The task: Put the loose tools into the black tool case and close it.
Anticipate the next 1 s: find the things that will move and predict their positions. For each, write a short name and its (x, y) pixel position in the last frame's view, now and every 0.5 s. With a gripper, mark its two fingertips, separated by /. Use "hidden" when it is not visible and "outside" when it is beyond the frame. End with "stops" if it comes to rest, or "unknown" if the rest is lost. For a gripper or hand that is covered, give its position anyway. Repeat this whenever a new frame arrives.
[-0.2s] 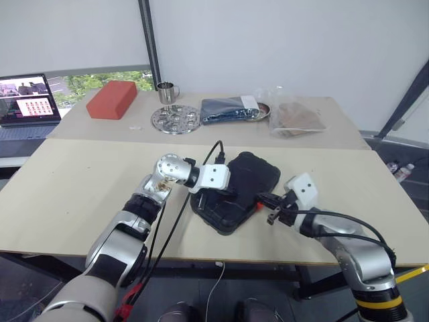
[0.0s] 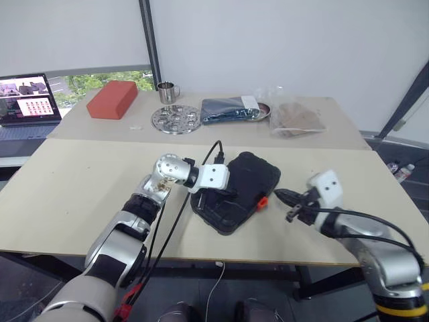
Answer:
black tool case with orange latch: (235, 193) (229, 190) (227, 189)
left gripper: (237, 195)/(235, 190) (232, 192)/(230, 187) (209, 188)/(208, 175)
right gripper: (274, 193)/(275, 190) (255, 201)/(256, 199) (277, 205)/(286, 197)

